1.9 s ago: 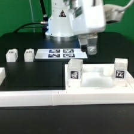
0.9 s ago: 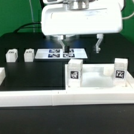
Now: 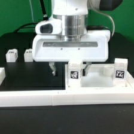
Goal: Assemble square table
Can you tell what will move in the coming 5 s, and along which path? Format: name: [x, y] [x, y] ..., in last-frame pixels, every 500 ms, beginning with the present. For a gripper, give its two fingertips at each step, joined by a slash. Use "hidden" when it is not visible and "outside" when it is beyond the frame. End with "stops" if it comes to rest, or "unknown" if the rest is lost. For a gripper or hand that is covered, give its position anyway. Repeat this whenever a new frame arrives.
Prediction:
white square tabletop: [97, 80] [97, 80] [98, 80] [96, 79] [91, 77] [77, 73] [67, 72] [64, 71] [62, 70] [73, 70] [70, 72]
gripper: [59, 75]/[81, 75] [58, 78]/[81, 78] [65, 78]/[73, 78] [65, 78]/[67, 78] [65, 78]/[67, 78] [46, 73]/[48, 73] [46, 74]/[48, 74] [48, 76]/[49, 75] [58, 77]/[58, 77] [79, 76]/[78, 76] [90, 75]/[88, 75]

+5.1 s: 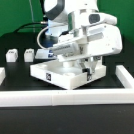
white square tabletop: [68, 72] [73, 77] [77, 80] [90, 79] [92, 80] stops
gripper: [90, 75]/[88, 75] [102, 75]/[99, 76] [103, 77]/[101, 77] [118, 75]/[115, 76] [120, 77]/[117, 77] [120, 78]/[118, 78] [120, 78]/[115, 79] [120, 78]/[100, 80] [120, 78]/[98, 80] [117, 57]/[93, 59] [91, 57]/[67, 58]

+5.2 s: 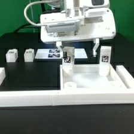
gripper: [91, 57]/[67, 58] [75, 48]/[55, 51] [54, 48]/[43, 50] [45, 46]/[42, 49] [21, 49]/[31, 49] [12, 50]/[29, 50] [10, 50]/[29, 50] [19, 49]/[38, 47] [22, 51]/[41, 49] [19, 54]/[37, 52] [20, 54]/[37, 52]

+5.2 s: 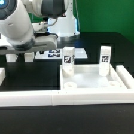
white table leg: [29, 55] [29, 55] [29, 55] [33, 55] stops
gripper: [22, 55]/[39, 53] [23, 56]/[40, 54] [25, 56]/[42, 54] [30, 56]/[37, 55] [30, 56]/[37, 55] [30, 56]/[37, 55] [29, 57]/[37, 56] [31, 57]/[38, 56] [30, 58]/[37, 57] [30, 58]/[37, 57] [27, 58]/[40, 57]

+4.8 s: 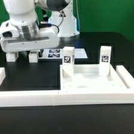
white table leg: [34, 56] [34, 56] [34, 56] [34, 56] [34, 56] [33, 49] [33, 41] [32, 34] [32, 35] [50, 21] [74, 32]
gripper: [30, 58]/[37, 57] [25, 58]/[42, 56] [25, 57]/[42, 55] [24, 57]/[41, 54] [25, 59]/[42, 56] [28, 59]/[40, 57] [30, 58]/[38, 57] [28, 37]/[36, 35] [26, 33]/[35, 31] [46, 14]/[57, 12] [70, 13]/[84, 11]

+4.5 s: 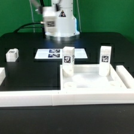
white square tabletop: [92, 80] [92, 80] [92, 80] [92, 80] [92, 80] [92, 80] [93, 80] [96, 80] [98, 80] stops
white table leg: [50, 21] [74, 32] [99, 43] [109, 53] [115, 61] [115, 65] [115, 69] [120, 70] [122, 70] [120, 71] [120, 71]
gripper: [46, 14]/[57, 12] [70, 13]/[84, 11] [80, 22]/[93, 20] [110, 46]/[123, 45] [111, 51]/[123, 51] [110, 52]/[123, 52] [110, 57]/[122, 57] [116, 58]/[129, 58] [118, 58]/[131, 58] [110, 59]/outside [109, 59]/outside

